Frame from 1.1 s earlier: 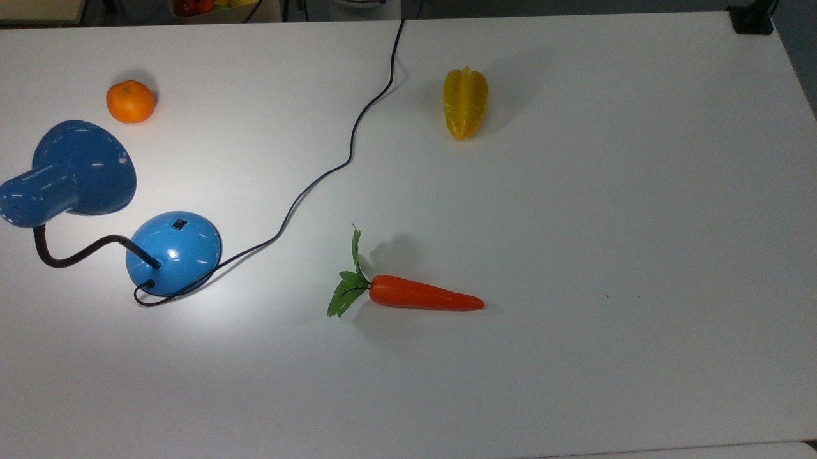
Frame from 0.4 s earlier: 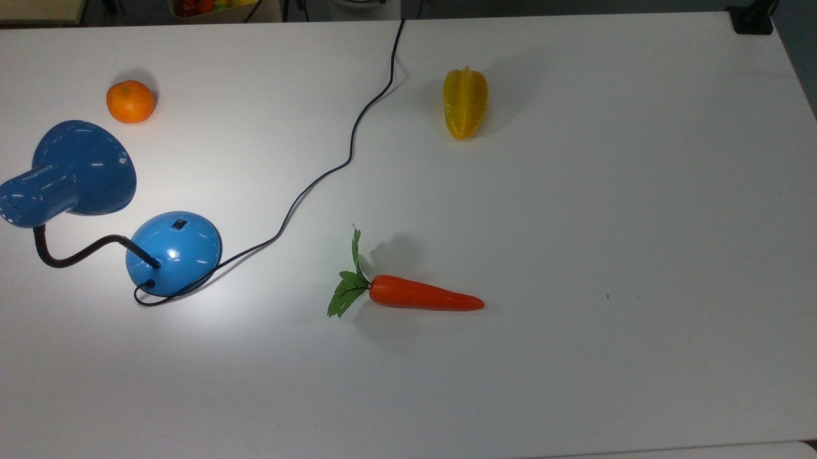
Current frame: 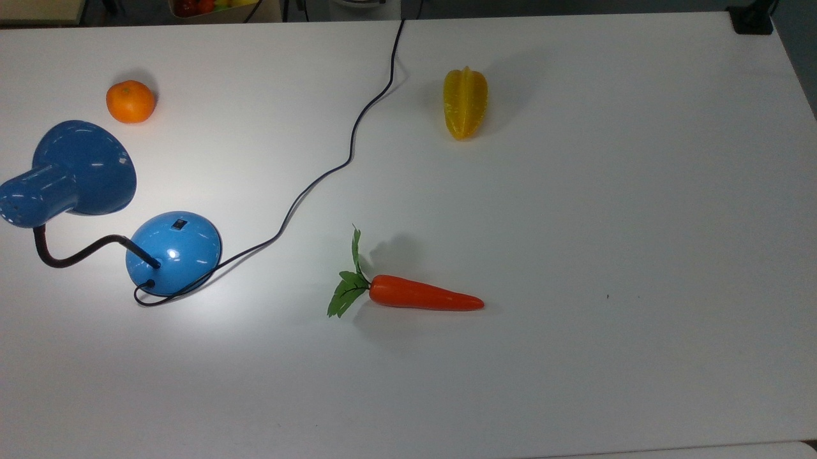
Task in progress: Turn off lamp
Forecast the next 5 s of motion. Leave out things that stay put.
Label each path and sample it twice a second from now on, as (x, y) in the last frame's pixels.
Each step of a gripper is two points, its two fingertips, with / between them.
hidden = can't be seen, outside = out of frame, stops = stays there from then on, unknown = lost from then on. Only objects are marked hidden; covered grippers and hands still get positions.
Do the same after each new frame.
gripper: (299, 5)/outside (305, 8)/(367, 2) (334, 14)/(345, 13) (338, 16)/(339, 16) (270, 21)/(270, 21) (220, 88)/(221, 88) (206, 131)/(207, 131) (184, 174)/(184, 174) (170, 201)/(171, 201) (170, 215)/(171, 215) (175, 220)/(175, 220)

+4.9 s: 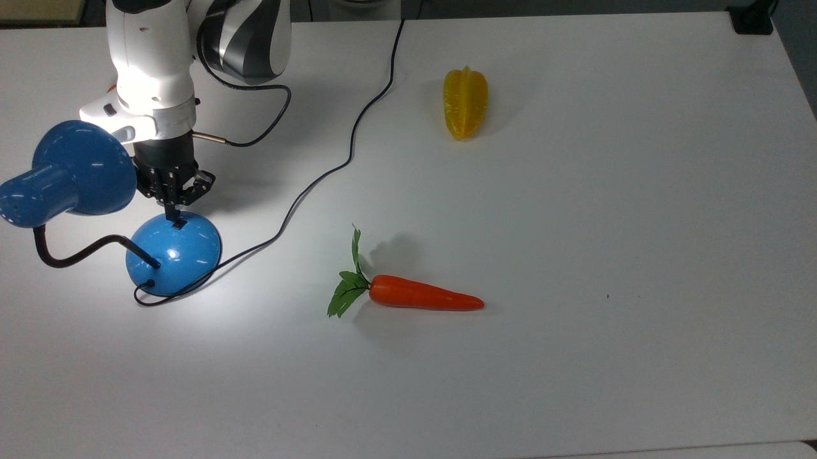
gripper: (174, 219)/(174, 219) (175, 221)/(176, 221) (176, 221)/(177, 221) (176, 220)/(177, 220) (178, 215)/(179, 215) (181, 169)/(182, 169) (206, 97)/(207, 97) (233, 24)/(250, 25) outside outside (289, 0)/outside

